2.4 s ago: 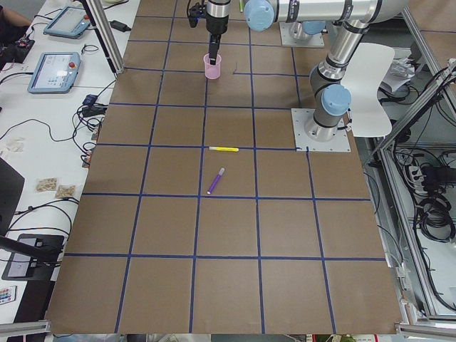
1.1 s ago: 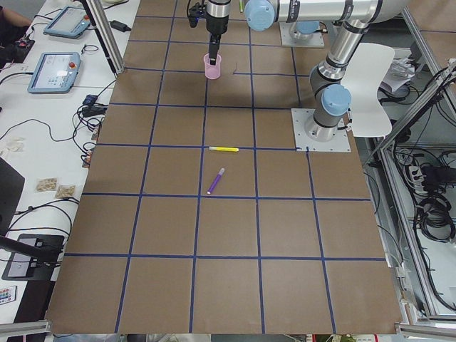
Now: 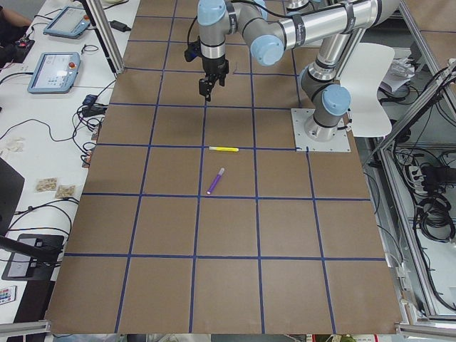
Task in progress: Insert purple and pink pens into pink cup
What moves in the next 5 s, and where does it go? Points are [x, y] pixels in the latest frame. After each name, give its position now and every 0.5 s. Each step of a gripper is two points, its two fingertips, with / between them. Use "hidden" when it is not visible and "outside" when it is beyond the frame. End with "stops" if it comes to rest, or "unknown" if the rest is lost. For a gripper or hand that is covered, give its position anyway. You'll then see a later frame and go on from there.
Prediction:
purple pen: [216, 181] [216, 181] [216, 181] [216, 181] [216, 181] [215, 182] [213, 184] [211, 186] [209, 177] [208, 152] [206, 126]
pink pen: hidden hidden hidden [211, 10] [201, 16] [195, 24] [198, 33] [200, 43] [202, 48] hidden hidden
right gripper: [208, 100]/[222, 85] [203, 127]/[220, 119] [198, 154]/[219, 152] [195, 174]/[218, 178] [199, 180]/[219, 185] [202, 185]/[219, 191] [203, 187]/[215, 192] [205, 190]/[212, 193] [206, 181]/[209, 182] [205, 155]/[209, 156] [204, 130]/[209, 130]
left gripper: outside outside outside [206, 12]/[207, 8] [196, 17]/[197, 14] [190, 24]/[193, 21] [193, 33]/[195, 30] [195, 42]/[197, 39] [196, 47]/[198, 43] [196, 44]/[196, 39] [196, 42]/[195, 36]

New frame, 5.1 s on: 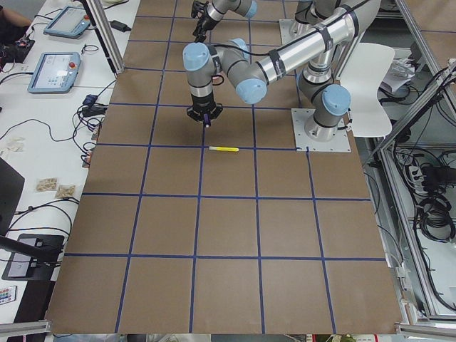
purple pen: [206, 119] [212, 74] [214, 67] [216, 63] [217, 59] [214, 62] [213, 64] stops
right gripper: [204, 123]/[209, 123] [210, 77]/[215, 76] [214, 70]/[218, 69] [217, 67]/[221, 65] [220, 63]/[224, 62] [217, 65]/[221, 63] [213, 61]/[222, 60] [210, 57]/[224, 56] [207, 53]/[223, 50] [205, 49]/[216, 42] [208, 52]/[214, 41]

